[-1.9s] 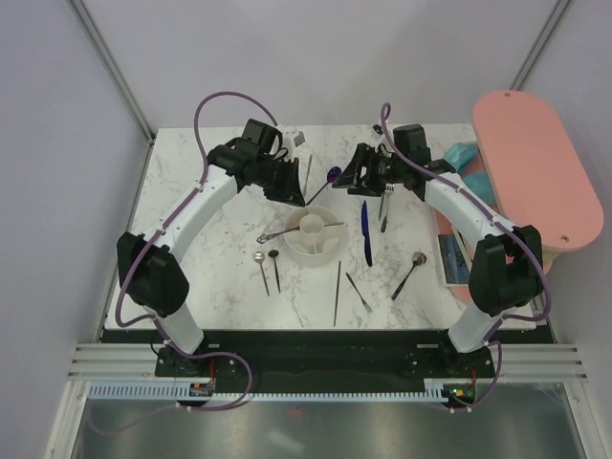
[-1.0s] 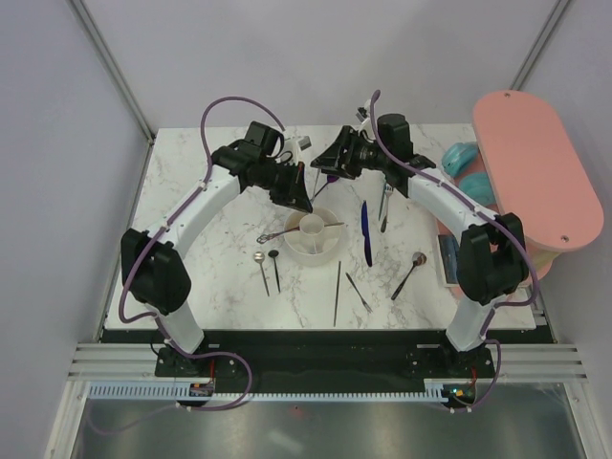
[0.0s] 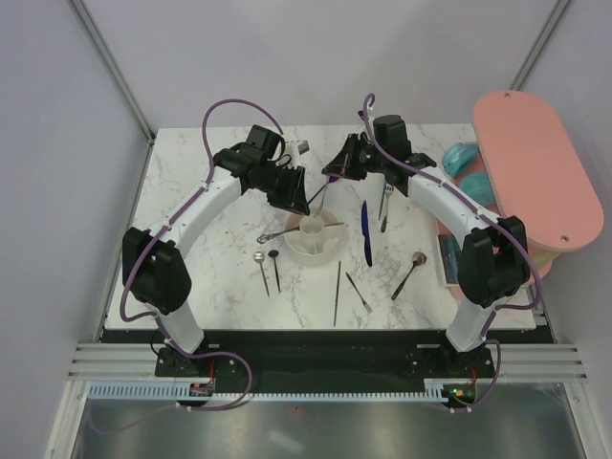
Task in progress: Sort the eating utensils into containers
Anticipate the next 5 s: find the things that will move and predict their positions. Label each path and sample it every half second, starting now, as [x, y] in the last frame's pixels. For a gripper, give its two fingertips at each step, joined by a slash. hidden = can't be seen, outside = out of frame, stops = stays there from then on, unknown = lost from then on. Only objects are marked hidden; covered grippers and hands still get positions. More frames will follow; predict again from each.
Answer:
ornate-handled silver utensil: [281, 233] [281, 233] [281, 236] [282, 238] [282, 240] [281, 240] [280, 239] [283, 234] [291, 220] [299, 205] [308, 199]
short silver utensil: [331, 225] [331, 225] [331, 223] [330, 222] [330, 221] [330, 222] [330, 224] [329, 227] [327, 236] [325, 245] [323, 250]
slim silver fork: [322, 198] [335, 198] [335, 199] [333, 199] [332, 200] [331, 201] [331, 205] [332, 209] [331, 221] [331, 233] [332, 239]
robot's left gripper: [304, 212]/[309, 213] [287, 208]/[293, 209] [283, 206]/[289, 207] [282, 207]/[287, 208] [281, 210]/[287, 210] [279, 211]/[285, 212] [279, 211]/[285, 212] [279, 211]/[285, 212] [279, 211]/[285, 212] [279, 213]/[284, 214] [271, 218]/[277, 218]
robot's right gripper: [324, 171]/[324, 171] [337, 172]/[337, 172] [341, 181]/[341, 181] [338, 180]/[338, 180] [335, 170]/[335, 170] [331, 176]/[331, 176] [332, 182]/[332, 182] [332, 186]/[332, 186] [338, 202]/[339, 202] [338, 205]/[344, 205] [351, 201]/[361, 201]

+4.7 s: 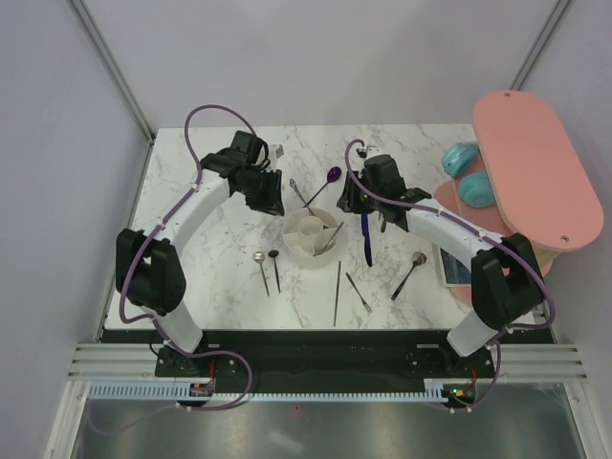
robot's left gripper: [278, 213]/[283, 213] [258, 224]/[263, 224] [249, 223]/[255, 222] [250, 225]/[256, 224] [250, 227]/[255, 226] [249, 231]/[255, 230] stops
robot's right gripper: [338, 203]/[348, 203] [360, 215]/[371, 214] [369, 260]/[382, 258] [368, 292]/[382, 290] [366, 303]/[378, 299] [362, 306]/[374, 300] [362, 307]/[373, 302] [366, 307]/[367, 307] [370, 301]/[370, 300] [368, 286]/[369, 285] [349, 248]/[349, 248]

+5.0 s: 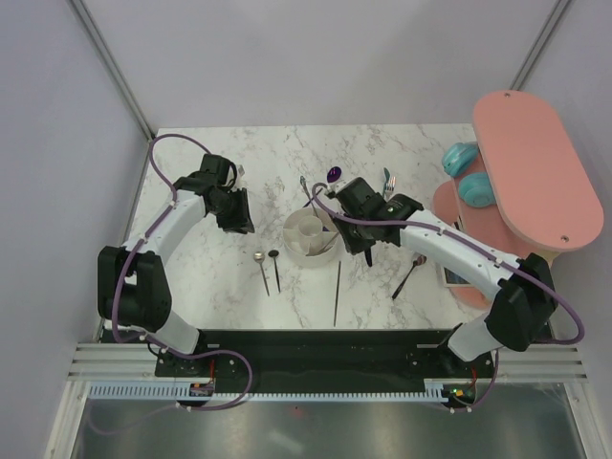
ornate-handled silver utensil: [311, 199] [309, 199] [306, 199] [305, 199] [301, 200] [298, 200] stops
robot's left gripper: [248, 231]/[253, 230] [248, 230]/[253, 229] [247, 230]/[253, 229] [247, 230]/[253, 229] [247, 230]/[253, 229] [248, 230]/[253, 229] [247, 232]/[254, 231] [248, 254]/[255, 252] [258, 267]/[266, 265] stops
robot's right gripper: [349, 248]/[349, 248] [326, 231]/[327, 231] [324, 234]/[325, 234] [324, 238]/[326, 237] [325, 240]/[331, 236] [334, 207]/[346, 202] [364, 191]/[382, 190] [374, 208]/[393, 209] [377, 216]/[395, 217] [381, 215]/[399, 217] [382, 215]/[400, 217]

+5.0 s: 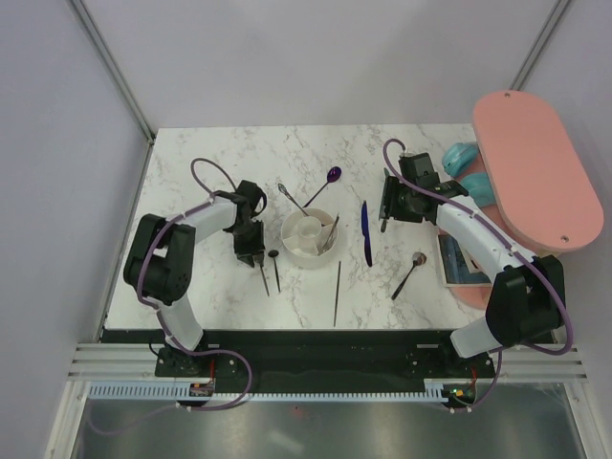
ornate-handled silver utensil: [295, 201] [295, 201] [295, 201] [295, 201] [295, 201] [295, 201] [295, 201] [295, 201] [295, 201] [289, 205] [283, 212]
small silver spoon: [263, 273] [258, 274] [257, 268] [258, 248] [267, 225] [280, 215] [290, 215] [294, 226] [296, 231] [301, 246] [306, 251]
robot's left gripper: [256, 265]/[263, 264] [258, 266]/[258, 266] [257, 265]/[257, 265] [255, 229]/[255, 229] [267, 210]/[267, 210] [282, 194]/[282, 194] [290, 198]/[290, 198] [296, 217]/[296, 217] [298, 223]/[298, 223] [294, 224]/[297, 225] [284, 221]/[292, 222]

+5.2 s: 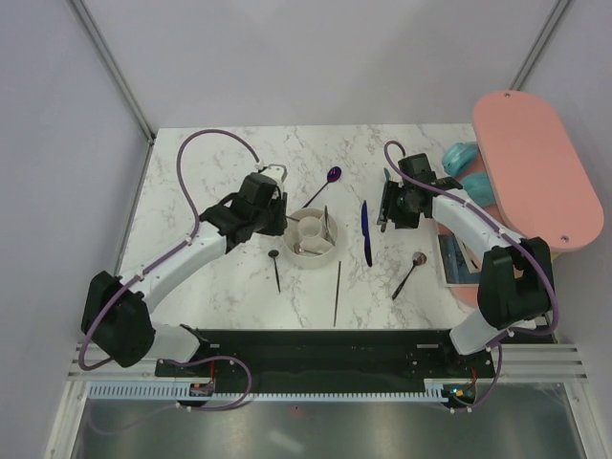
ornate-handled silver utensil: [281, 214] [279, 218] [279, 218] [279, 219] [279, 220] [281, 216] [285, 208] [289, 205] stops
robot's left gripper: [278, 223]/[285, 224] [255, 244]/[263, 244] [262, 258]/[270, 259] [264, 265]/[273, 266] [264, 261]/[273, 261] [268, 237]/[278, 237] [269, 222]/[278, 222] [254, 227]/[264, 227] [255, 250]/[265, 250] [262, 260]/[272, 259] [265, 262]/[275, 262]
robot's right gripper: [379, 222]/[395, 226] [374, 227]/[390, 231] [367, 231]/[382, 235] [357, 233]/[372, 236] [357, 233]/[371, 236] [351, 233]/[365, 235] [351, 233]/[365, 236] [351, 233]/[365, 236] [353, 233]/[368, 236] [358, 234]/[373, 236] [359, 234]/[374, 236]

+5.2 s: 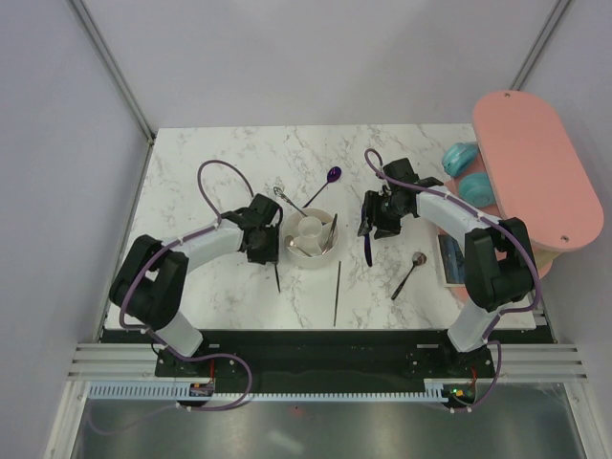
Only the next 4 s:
small black spoon: [275, 271] [275, 271] [266, 274] [262, 251] [272, 229] [290, 223] [301, 221] [298, 226] [296, 230]
robot's left gripper: [266, 262]/[276, 262] [270, 260]/[279, 260] [268, 264]/[268, 264] [260, 242]/[260, 242] [273, 219]/[273, 219] [291, 213]/[291, 213] [302, 210]/[302, 210] [300, 212]/[300, 212] [297, 220]/[297, 220]

